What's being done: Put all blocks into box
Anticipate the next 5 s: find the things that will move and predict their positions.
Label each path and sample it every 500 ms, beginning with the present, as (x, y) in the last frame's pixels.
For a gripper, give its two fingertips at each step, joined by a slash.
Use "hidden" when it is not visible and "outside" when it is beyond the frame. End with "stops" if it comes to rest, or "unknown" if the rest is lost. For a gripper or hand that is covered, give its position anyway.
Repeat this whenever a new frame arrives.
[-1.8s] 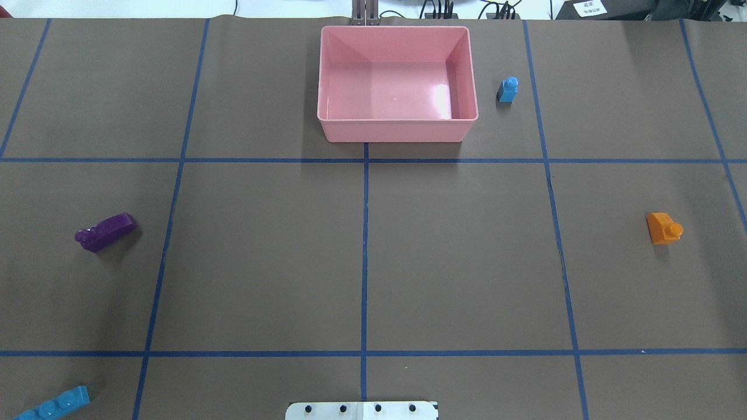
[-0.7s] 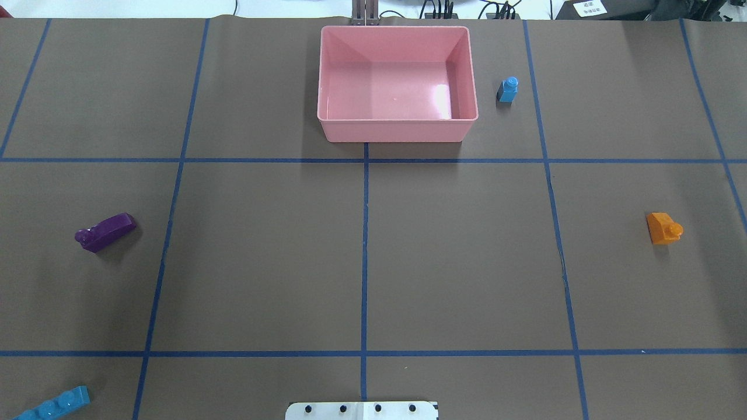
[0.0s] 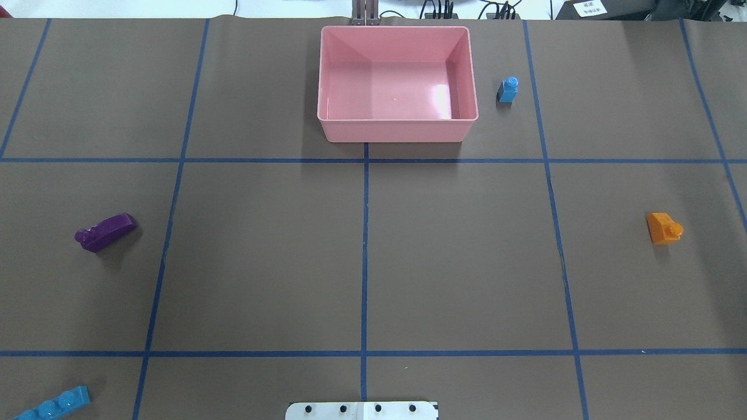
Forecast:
purple block: (106, 232) (106, 232) (106, 232) (106, 232) (107, 230) (111, 217) (116, 205) (140, 168) (181, 126) (201, 111) (286, 67)
robot's left gripper: outside/(21, 188) (46, 204)/(84, 224) (73, 212)/(108, 233) (83, 222)/(117, 244) (87, 232)/(118, 252) (98, 240)/(111, 248) (97, 233)/(111, 240) (136, 180)/(154, 183) (182, 135)/(203, 133) (216, 114)/(237, 110) (306, 61)/(324, 54)
robot's right gripper: outside outside outside outside outside outside (710, 180)/outside (647, 202)/(687, 197) (639, 222)/(678, 217) (649, 234)/(674, 231) (660, 229)/(674, 228)

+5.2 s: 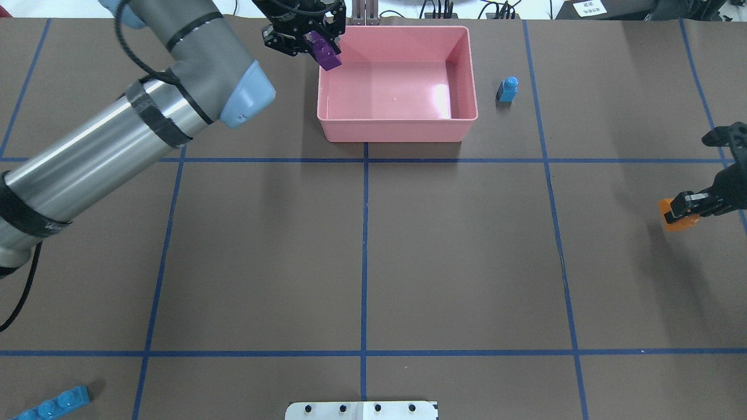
purple block: (322, 49) (342, 67) (362, 85) (376, 98) stops
orange block: (678, 213) (624, 147) (570, 80) (503, 34) (437, 46) (410, 69) (400, 85) stops
robot's left gripper: (325, 57)/(341, 50) (357, 65)/(373, 59) (341, 78)/(381, 62) (248, 84)/(292, 73) (143, 147)/(188, 151) (81, 214)/(127, 224) (77, 244)/(122, 258) stops
robot's right gripper: (667, 219)/(681, 219) (680, 158)/(692, 160) (616, 58)/(630, 63) (490, 35)/(507, 41) (414, 40)/(431, 42) (421, 42)/(450, 45) (453, 47)/(494, 47) (496, 66)/(534, 63) (496, 81)/(534, 78) (494, 101)/(528, 97) (504, 97)/(521, 95)

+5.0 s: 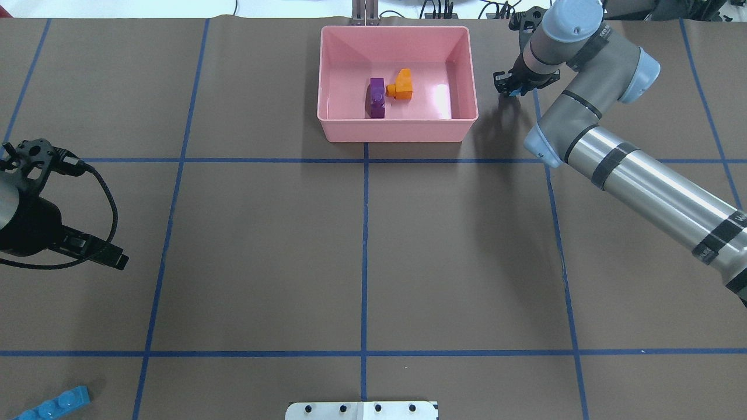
small blue block: (514, 85) (503, 59) (477, 28) (461, 31) (438, 65) (424, 87) stops
long blue block: (54, 406) (54, 406) (54, 406) (54, 406) (54, 406) (54, 406) (54, 406) (54, 406) (56, 405) (63, 402) (70, 400)
robot's left gripper: (79, 249)/(124, 262) (71, 253)/(116, 267) (39, 292)/(82, 314) (19, 344)/(57, 377) (12, 371)/(45, 409) (19, 391)/outside (26, 398)/outside (34, 400)/outside (42, 405)/outside (53, 412)/outside (60, 415)/outside
robot's right gripper: (505, 96)/(521, 94) (496, 70)/(510, 69) (468, 34)/(483, 35) (438, 38)/(454, 41) (426, 63)/(442, 65) (413, 59)/(452, 62) (419, 43)/(462, 48) (438, 41)/(486, 41) (461, 34)/(512, 30) (472, 30)/(523, 25) (541, 49)/(593, 39)

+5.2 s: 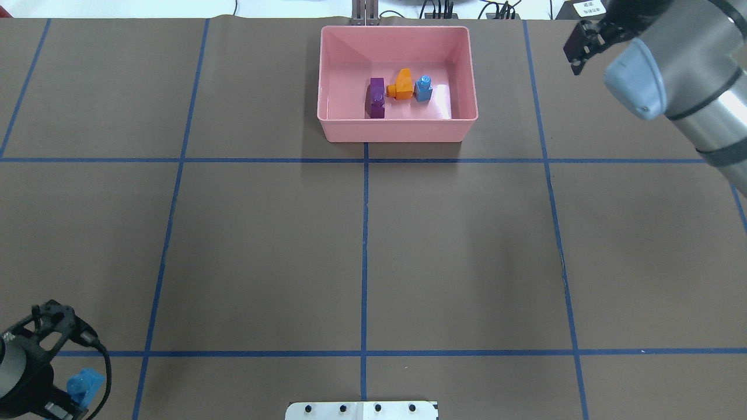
long blue block: (72, 399) (116, 297) (166, 166) (266, 37) (333, 27) (393, 24) (392, 73) (392, 99) stops
robot's left gripper: (67, 403)/(81, 415) (112, 303)/(129, 309) (156, 163)/(176, 164) (257, 30)/(277, 24) outside (382, 16)/(399, 9) (382, 24)/(403, 16) (374, 28)/(417, 12) (378, 26)/(422, 9) (382, 29)/(427, 13) (387, 33)/(432, 17)
robot's right gripper: (575, 72)/(627, 60) (656, 146)/(703, 134) (738, 220)/outside outside outside outside outside outside outside outside outside

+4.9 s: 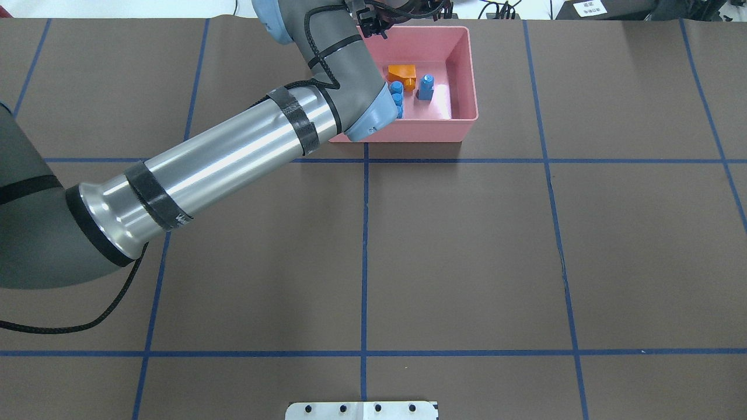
green block: hidden hidden hidden hidden hidden hidden (631, 59) (499, 46) (425, 64) (412, 104) (414, 110)
robot's left gripper: (386, 33)/(431, 17) (389, 35)/(434, 19) (389, 36)/(435, 20) (340, 64)/(386, 50) (237, 103)/(285, 102) (128, 135)/(175, 143) (52, 148)/(97, 166) outside/(21, 169) outside outside outside
robot's right gripper: outside outside outside outside outside outside (623, 43)/(642, 43) (478, 32)/(496, 34) (420, 30)/(437, 33) (416, 14)/(454, 21) outside

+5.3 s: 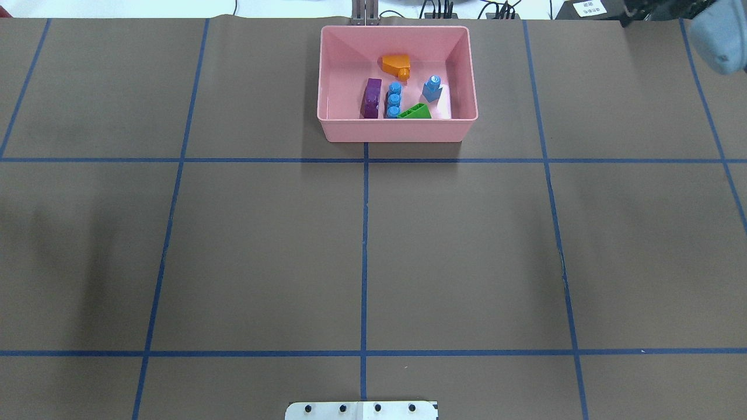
robot's right gripper: (618, 21)/(664, 13) (735, 118)/outside outside outside outside outside outside outside outside outside outside

